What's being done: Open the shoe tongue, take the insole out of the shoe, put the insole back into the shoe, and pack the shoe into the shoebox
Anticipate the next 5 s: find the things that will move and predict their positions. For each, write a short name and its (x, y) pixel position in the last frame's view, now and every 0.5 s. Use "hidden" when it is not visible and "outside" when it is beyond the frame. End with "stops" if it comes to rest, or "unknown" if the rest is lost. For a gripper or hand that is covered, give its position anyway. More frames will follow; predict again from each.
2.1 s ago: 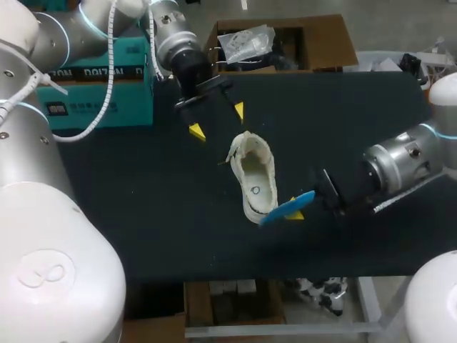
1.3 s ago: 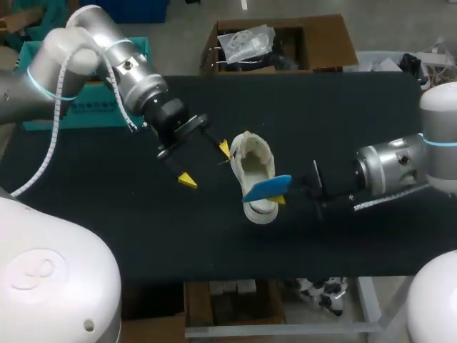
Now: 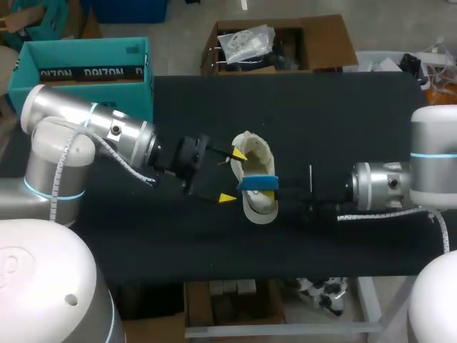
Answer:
robot's left gripper: (235, 176) (240, 180) (247, 179) (252, 179) (250, 178) (248, 177) stops
robot's right gripper: (264, 191) (265, 191) (266, 189) (266, 193) (274, 193) (271, 189) (270, 188) (268, 187) stops

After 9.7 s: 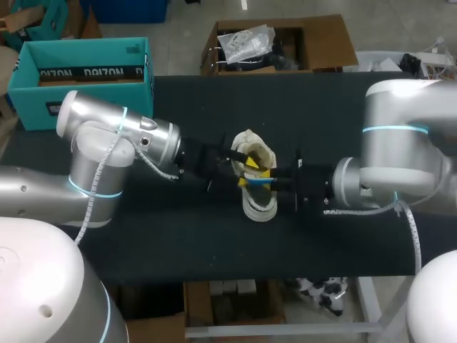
robot's left gripper: (250, 171) (246, 174) (247, 174) (250, 172) (248, 174) (248, 176) (233, 161) (209, 152) (204, 146) stops
robot's right gripper: (266, 181) (268, 183) (268, 185) (269, 183) (267, 184) (265, 187) (269, 197) (265, 192) (256, 187) (255, 198) (255, 186)

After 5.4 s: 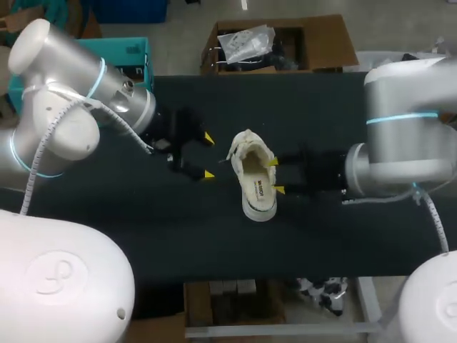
white and black canvas shoe: (255, 174) (255, 174) (255, 174) (255, 174) (255, 174) (255, 174) (255, 174) (257, 173) (255, 163) (241, 146) (214, 108)
blue and white insole: (256, 181) (256, 181) (256, 181) (256, 181) (256, 181) (256, 181) (257, 181) (258, 180) (255, 172) (236, 155) (202, 115)
robot's left gripper: (208, 157) (210, 157) (223, 163) (230, 164) (242, 176) (244, 174) (238, 170) (241, 163) (248, 151) (231, 131) (212, 94)
robot's right gripper: (277, 177) (301, 174) (328, 165) (345, 157) (364, 149) (374, 150) (382, 154) (381, 156) (382, 156) (390, 145) (397, 145)

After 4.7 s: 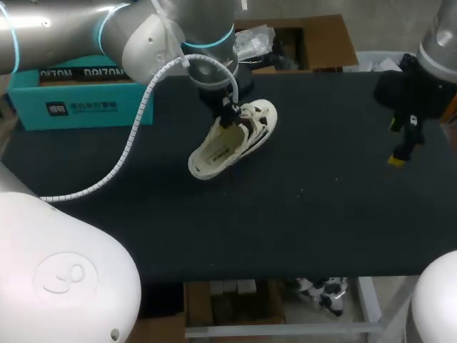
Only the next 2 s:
white and black canvas shoe: (233, 139) (201, 87) (141, 36) (100, 46) (84, 69)
blue and white insole: (226, 147) (186, 93) (123, 42) (82, 51) hidden
robot's left gripper: (225, 123) (192, 68) (129, 15) (82, 17) (74, 54)

